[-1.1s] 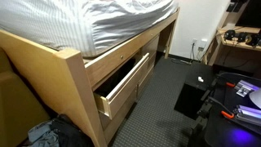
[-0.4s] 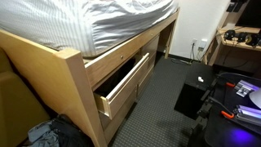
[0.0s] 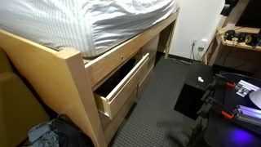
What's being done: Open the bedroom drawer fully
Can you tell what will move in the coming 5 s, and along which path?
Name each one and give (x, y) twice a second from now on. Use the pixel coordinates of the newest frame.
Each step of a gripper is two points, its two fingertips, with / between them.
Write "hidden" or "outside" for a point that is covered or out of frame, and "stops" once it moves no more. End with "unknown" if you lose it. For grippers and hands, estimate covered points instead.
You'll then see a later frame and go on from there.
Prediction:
black robot gripper: (223, 15)/(227, 16) (215, 24)/(219, 24) (200, 34)/(209, 33) (193, 46)/(206, 45) (184, 55)/(200, 56) (176, 60)/(194, 63) (169, 61)/(187, 65) (161, 61)/(179, 68) (149, 62)/(165, 71) (138, 65)/(152, 75) (135, 73)/(148, 82)

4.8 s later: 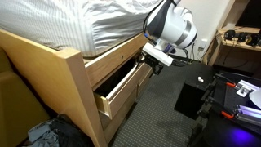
light wooden drawer: (117, 84) (117, 84) (117, 84) (117, 84) (117, 84) (117, 84) (117, 84) (118, 84) (124, 89) (129, 92) (127, 91)
black robot gripper: (136, 68)/(150, 78) (132, 80)/(145, 89) (127, 76)/(139, 85) (124, 68)/(136, 77) (126, 72)/(136, 80) (124, 71)/(135, 79) (124, 74)/(135, 81) (126, 76)/(136, 85) (140, 80)/(153, 86) (146, 81)/(160, 86) (143, 74)/(156, 80)

